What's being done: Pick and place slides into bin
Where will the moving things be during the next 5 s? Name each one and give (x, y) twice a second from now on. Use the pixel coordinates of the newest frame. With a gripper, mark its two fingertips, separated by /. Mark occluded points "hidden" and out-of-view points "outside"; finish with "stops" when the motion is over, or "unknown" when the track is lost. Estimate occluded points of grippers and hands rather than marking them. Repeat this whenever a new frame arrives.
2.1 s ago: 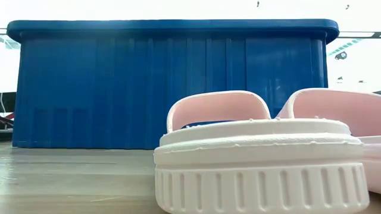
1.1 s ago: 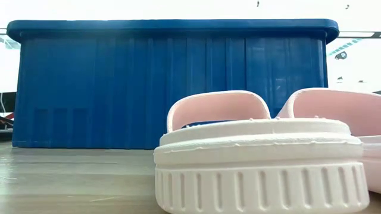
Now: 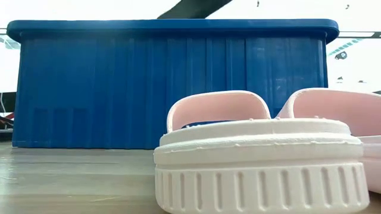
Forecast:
black slide sandal: (194, 8) hidden hidden (195, 1) (199, 5) (207, 10) (196, 1) (195, 1) (187, 1) (189, 3) (185, 10)
right gripper: outside outside outside (221, 0)/(223, 0) (221, 0)/(223, 0) (226, 0)/(228, 0) (223, 0)/(224, 0) (221, 0)/(222, 0) (223, 0)/(223, 0) (225, 8)/(225, 0) outside

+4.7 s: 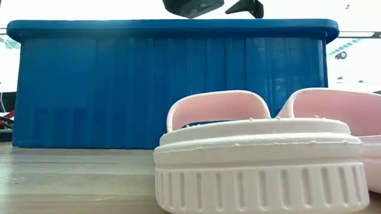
black slide sandal: (193, 4) (180, 14) hidden hidden hidden hidden hidden hidden hidden hidden hidden
left gripper: outside (182, 15)/(185, 10) (176, 39)/(180, 34) (168, 56)/(172, 52) (162, 73)/(166, 69) (157, 89)/(162, 85) (156, 93)/(163, 86) (155, 92)/(167, 80) (155, 72)/(168, 57) (151, 31)/(156, 22) (149, 4)/(146, 0)
right gripper: (226, 12)/(226, 0) outside outside (239, 3)/(236, 0) (240, 3)/(236, 0) (240, 4)/(236, 0) (239, 3)/(236, 0) (239, 2)/(236, 0) (238, 1)/(234, 0) outside outside

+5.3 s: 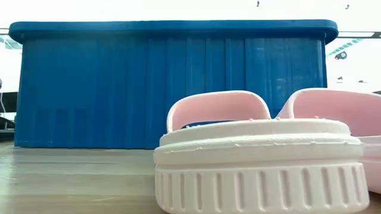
pink slide sandal: (254, 155) (254, 155) (254, 155) (254, 155) (254, 155) (254, 155) (254, 155) (254, 155) (251, 152) (245, 147) (239, 142)
left gripper: outside outside outside outside outside outside outside outside (213, 57)/(218, 50) (213, 85)/(219, 75) (214, 113)/(219, 99)

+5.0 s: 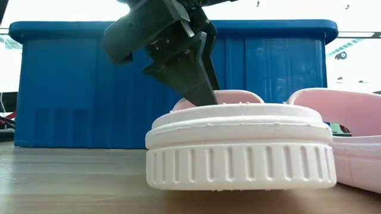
left gripper: (214, 113)/(219, 99) outside outside outside (168, 42)/(171, 37) (175, 54)/(178, 50) (173, 85)/(177, 80) (170, 96)/(174, 91) (167, 97)/(177, 85) (168, 75)/(179, 60) (167, 39)/(176, 25)

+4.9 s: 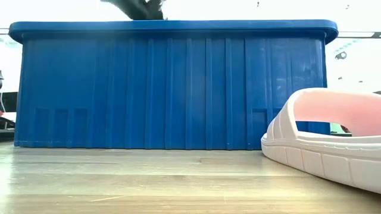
pink slide sandal: (338, 139) (338, 139) (338, 139) (338, 139) (338, 139) (338, 139) (340, 140) (341, 140) (314, 89) (294, 23) hidden
left gripper: (167, 39)/(176, 25) outside outside outside outside (323, 101)/(332, 93) (317, 107)/(325, 99) (305, 116)/(312, 109) (289, 100)/(295, 93) outside outside

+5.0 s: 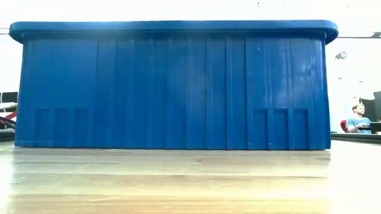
left gripper: outside outside (192, 45)/(196, 40) (180, 59)/(184, 55) (172, 82)/(176, 77) (168, 92)/(176, 85) (163, 78)/(175, 66) (163, 59)/(176, 45) (161, 43)/(173, 29) (153, 31)/(162, 21) (145, 19)/(152, 12)

